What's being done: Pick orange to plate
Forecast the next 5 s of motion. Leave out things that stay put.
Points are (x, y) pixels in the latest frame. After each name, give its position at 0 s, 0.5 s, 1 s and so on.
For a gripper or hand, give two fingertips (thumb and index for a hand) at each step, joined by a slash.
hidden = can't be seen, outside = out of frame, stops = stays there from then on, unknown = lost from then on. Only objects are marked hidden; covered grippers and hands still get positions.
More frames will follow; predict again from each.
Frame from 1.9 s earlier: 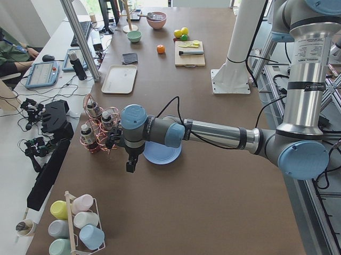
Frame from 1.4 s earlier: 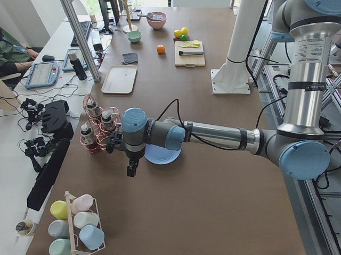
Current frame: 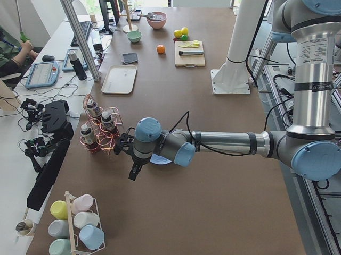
hand on the left: (26, 41)/(30, 43) (22, 40)/(26, 42) (19, 39)/(23, 42) (19, 40)/(23, 43) (18, 40)/(22, 43) (16, 39)/(20, 42) (15, 38)/(19, 41) (17, 31)/(21, 34) (19, 21)/(23, 24) (28, 24)/(32, 26) (34, 27)/(38, 29)
robot's left gripper: (134, 176)/(142, 160) (136, 179)/(144, 162) (138, 182)/(146, 164) (144, 180)/(151, 162) (144, 181)/(151, 163) (144, 179)/(151, 162) (146, 173)/(152, 157) (150, 176)/(156, 160) (156, 173)/(163, 158) stops

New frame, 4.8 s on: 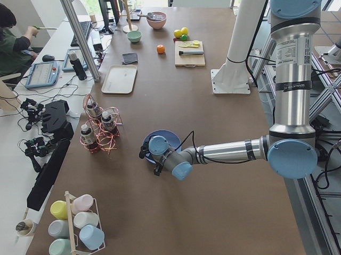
blue plate: (162, 147) (163, 146) (163, 144) (161, 133) (158, 110) (157, 90) (160, 79) (170, 75) (167, 76) stops
hand on the left: (35, 27)/(38, 29) (34, 28)/(38, 30) (34, 28)/(37, 30) (34, 29)/(38, 31) (37, 33)/(40, 35) (35, 33)/(38, 36) (28, 28)/(32, 30) (32, 25)/(36, 28) (34, 24)/(38, 26) (36, 25)/(39, 28) (38, 28)/(41, 30)
hand on the right: (35, 56)/(38, 55) (35, 56)/(38, 55) (35, 56)/(38, 55) (35, 56)/(38, 55) (35, 56)/(38, 55) (36, 52)/(40, 52) (38, 41)/(42, 43) (36, 32)/(39, 35) (37, 29)/(39, 32) (38, 31)/(40, 33) (38, 33)/(42, 35)
robot's left gripper: (159, 171)/(166, 157) (157, 170)/(161, 156) (158, 163)/(159, 162) (156, 149)/(156, 148) (154, 126)/(154, 125) (158, 105)/(158, 104) (166, 89)/(166, 89) (175, 86)/(175, 85) (171, 85)/(171, 85) (170, 90)/(168, 80) (167, 89)/(165, 78)
robot's right gripper: (171, 9)/(171, 6) (171, 9)/(172, 6) (171, 9)/(172, 6) (171, 9)/(171, 6) (168, 8)/(169, 6) (162, 17)/(163, 15) (159, 28)/(159, 25) (158, 33)/(158, 29) (158, 35)/(159, 31) (158, 38)/(159, 34) (158, 48)/(159, 42)

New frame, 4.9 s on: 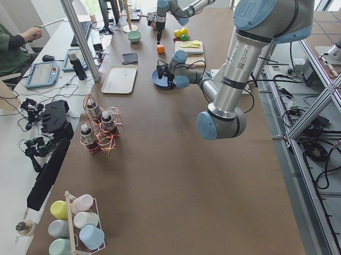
orange fruit: (160, 49) (160, 49) (160, 49) (159, 48) (160, 50) (165, 60) (168, 68) (167, 74) stops
hand on the left: (38, 28)/(41, 30) (38, 28)/(41, 30) (37, 28)/(41, 30) (37, 28)/(40, 30) (38, 29)/(41, 31) (38, 30)/(42, 32) (39, 31)/(42, 35) (37, 35)/(40, 38) (37, 37)/(41, 39) (36, 37)/(40, 39) (33, 34)/(37, 36)
hand on the right: (38, 33)/(42, 35) (39, 33)/(42, 35) (39, 33)/(42, 36) (39, 33)/(42, 36) (39, 33)/(42, 36) (40, 33)/(43, 36) (39, 32)/(43, 35) (37, 30)/(40, 32) (36, 30)/(39, 32) (35, 29)/(39, 31) (35, 25)/(39, 30)
robot's left gripper: (168, 89)/(165, 78) (166, 89)/(164, 78) (166, 89)/(164, 78) (164, 90)/(162, 78) (150, 98)/(152, 87) (139, 114)/(142, 102) (138, 136)/(141, 123) (139, 147)/(143, 133) (140, 149)/(143, 135) (141, 151)/(144, 137) (143, 169)/(148, 154)
robot's right gripper: (159, 46)/(160, 41) (159, 52)/(160, 46) (160, 53)/(161, 47) (159, 53)/(159, 48) (158, 51)/(159, 47) (164, 63)/(164, 58) (168, 73)/(168, 68) (166, 79)/(166, 73) (166, 79)/(165, 73) (163, 70)/(164, 63) (160, 43)/(160, 36)

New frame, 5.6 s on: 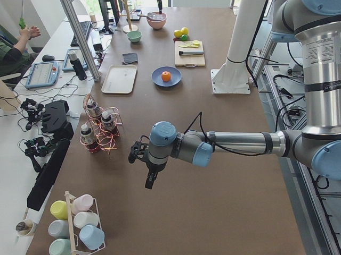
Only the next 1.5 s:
hand on the left: (25, 28)/(29, 30) (26, 34)/(30, 37) (20, 32)/(24, 35) (17, 31)/(21, 34)
hand on the right: (35, 27)/(40, 30) (35, 30)/(39, 32) (35, 37)/(39, 39) (36, 41)/(40, 43)
robot's right gripper: (161, 16)/(160, 10) (168, 5)/(167, 1) (172, 5)/(171, 0) (173, 5)/(172, 0)

